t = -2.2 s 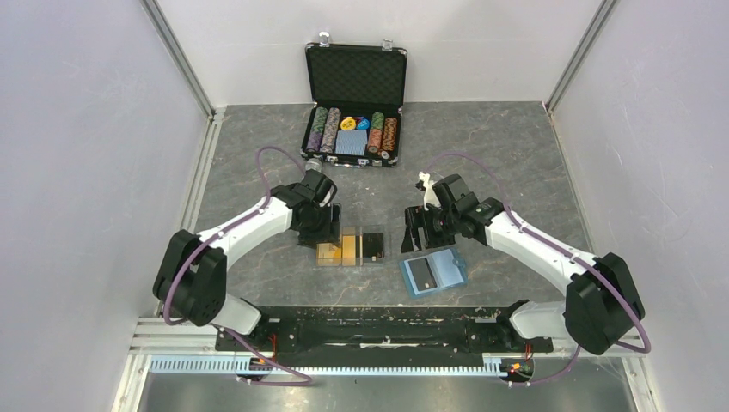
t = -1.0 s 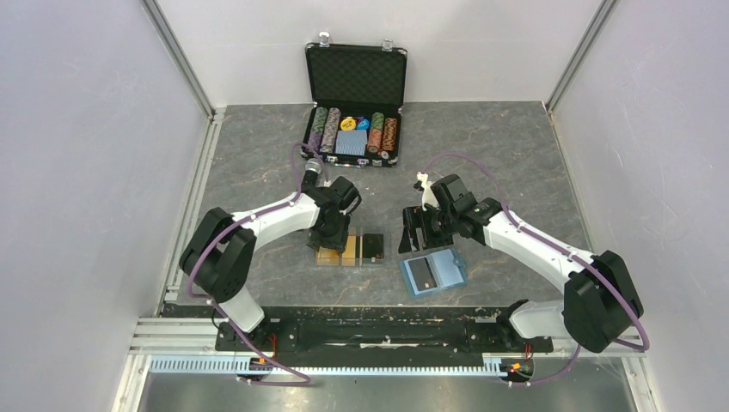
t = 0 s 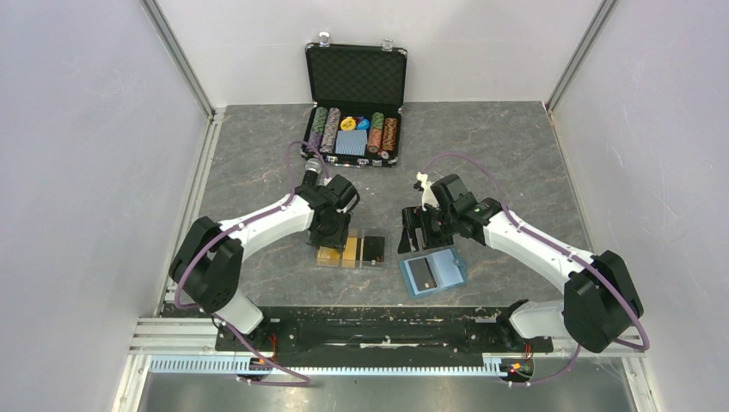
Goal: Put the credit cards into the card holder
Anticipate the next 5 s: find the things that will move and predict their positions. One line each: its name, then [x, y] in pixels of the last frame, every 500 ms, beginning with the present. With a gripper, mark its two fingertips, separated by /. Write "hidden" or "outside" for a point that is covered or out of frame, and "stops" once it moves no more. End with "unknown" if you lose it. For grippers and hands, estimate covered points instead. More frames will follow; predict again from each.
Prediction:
orange credit card: [330, 248] [331, 249] [333, 249] [333, 249] [335, 249] [334, 249] [334, 249] [336, 249] [338, 249] [339, 249] [350, 250]
clear tray with cards: [351, 250] [351, 251] [351, 252] [351, 252] [351, 252] [351, 252] [351, 252] [351, 252] [351, 252] [353, 252] [367, 252]
robot's left gripper: [322, 247]/[339, 251] [323, 249]/[341, 253] [325, 251]/[342, 255] [325, 252]/[342, 256] [323, 251]/[344, 256] [325, 253]/[341, 257] [324, 251]/[341, 255] [323, 250]/[343, 255] [322, 235]/[347, 237] [305, 260]/[327, 256] [331, 268]/[345, 261]
robot's right gripper: [399, 250]/[421, 246] [399, 250]/[422, 246] [399, 250]/[422, 246] [399, 250]/[422, 246] [399, 250]/[422, 246] [399, 250]/[422, 246] [399, 250]/[422, 246] [399, 251]/[422, 246] [393, 246]/[415, 240] [374, 243]/[388, 239] [364, 244]/[372, 242]

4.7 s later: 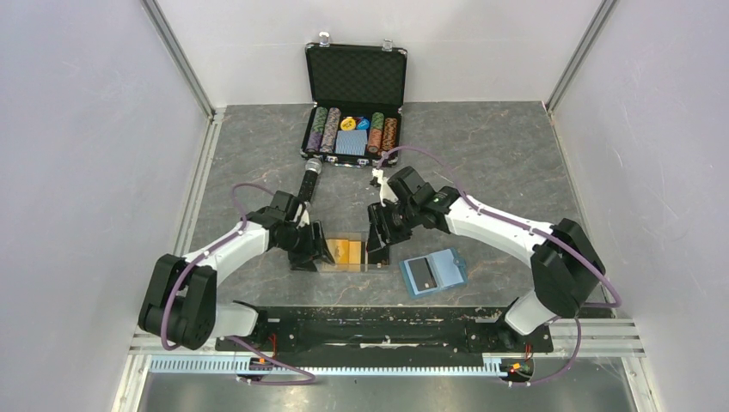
orange credit card: [339, 250] [359, 250] [358, 252] [356, 252] [354, 252] [352, 252] [349, 252] stops
clear tray with cards: [354, 253] [376, 252] [376, 252] [375, 252] [374, 252] stops
robot's left gripper: [317, 268]/[333, 262] [337, 266]/[353, 258] [328, 259]/[342, 253] [332, 259]/[343, 254] [332, 261]/[343, 257] [333, 264]/[344, 260] [335, 264]/[343, 261] stops
robot's right gripper: [369, 248]/[379, 244] [362, 247]/[373, 245] [359, 260]/[371, 255] [360, 256]/[360, 256] [356, 258]/[359, 256] [349, 253]/[356, 250] [355, 258]/[359, 256] [355, 257]/[355, 257] [349, 254]/[352, 253] [355, 258]/[359, 256] [348, 260]/[353, 259]

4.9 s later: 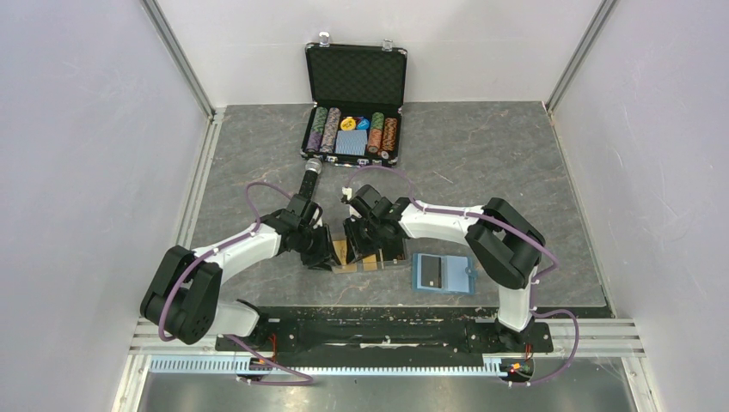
orange credit card: [344, 253] [344, 253] [341, 254] [341, 254] [341, 253] [341, 252] [343, 252] [342, 251] [342, 249] [356, 234] [369, 219]
robot's left gripper: [332, 267]/[340, 265] [332, 267]/[340, 265] [330, 270]/[337, 268] [330, 270]/[337, 268] [330, 270]/[336, 268] [329, 270]/[336, 268] [329, 270]/[335, 268] [329, 270]/[335, 268] [322, 258]/[335, 255] [327, 230]/[345, 227] [358, 225]/[367, 221]
robot's right gripper: [348, 260]/[352, 259] [354, 260]/[357, 258] [350, 261]/[350, 261] [347, 261]/[349, 260] [347, 259]/[347, 259] [346, 259]/[346, 259] [337, 256]/[338, 256] [341, 260]/[343, 260] [344, 256]/[344, 256] [356, 229]/[356, 229] [382, 223]/[382, 223]

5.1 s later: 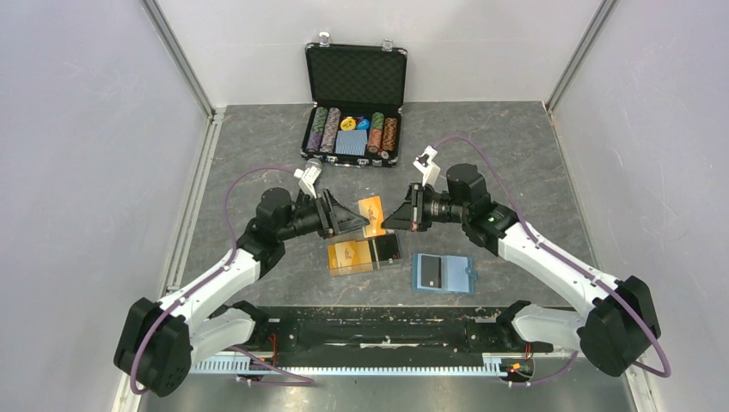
orange credit card: [371, 216] [372, 220] [376, 224] [400, 253] [428, 269] stops
robot's left gripper: [362, 224]/[369, 220] [368, 221]/[370, 219] [374, 224]/[374, 224] [400, 254]/[400, 254] [428, 269]/[428, 269] stops
robot's right gripper: [383, 224]/[383, 224] [383, 229]/[383, 229] [391, 229]/[400, 229] [455, 253]/[480, 258] [454, 266]/[472, 270] [451, 266]/[466, 270] stops

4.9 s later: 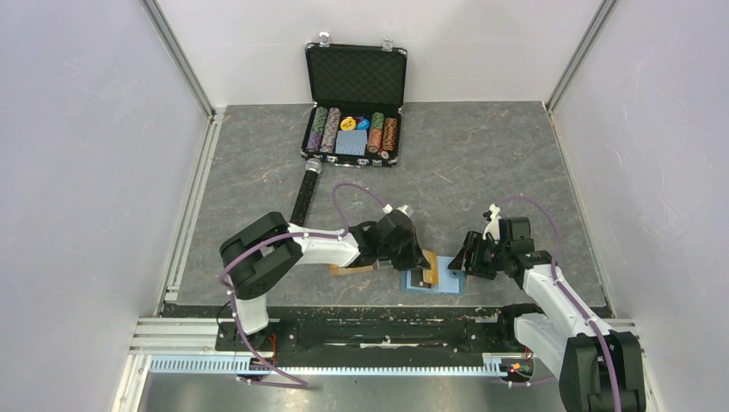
orange credit card: [429, 267] [432, 269] [434, 272] [435, 276] [435, 279] [431, 281] [426, 283] [429, 283] [440, 283] stops
robot's left gripper: [429, 266]/[429, 266] [436, 268]/[436, 268] [434, 271]/[434, 271] [434, 275]/[434, 275] [435, 279]/[436, 279] [423, 281]/[439, 283] [412, 281]/[432, 288] [419, 286]/[437, 292] [429, 286]/[445, 291] [429, 281]/[445, 287] [415, 260]/[436, 266]

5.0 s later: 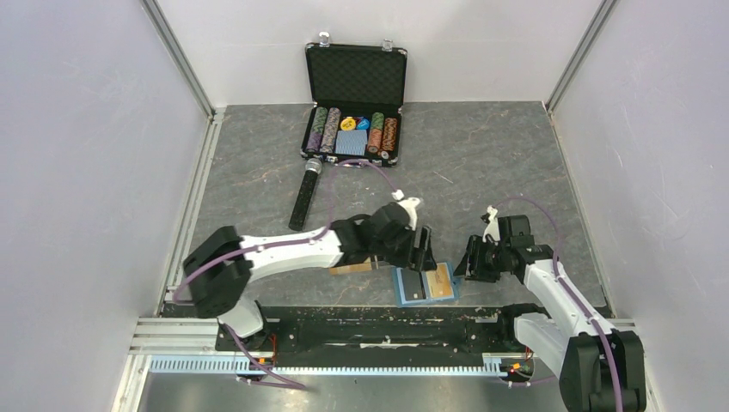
clear tray with cards: [363, 252] [363, 252] [359, 252] [330, 250] [321, 250] hidden [318, 252] stops
robot's left gripper: [414, 260]/[435, 265] [369, 234]/[393, 233] [334, 232]/[358, 226] [335, 248]/[360, 242] [358, 265]/[381, 261] [395, 287]/[415, 286] [402, 278]/[420, 276] [395, 279]/[412, 277] [403, 274]/[415, 273] [401, 278]/[413, 277] [412, 274]/[413, 274]
robot's right gripper: [454, 273]/[464, 276] [442, 266]/[451, 269] [394, 248]/[402, 250] [344, 240]/[352, 240] [380, 229]/[389, 231] [420, 256]/[427, 258] [424, 277]/[428, 278] [426, 287]/[428, 288] stops

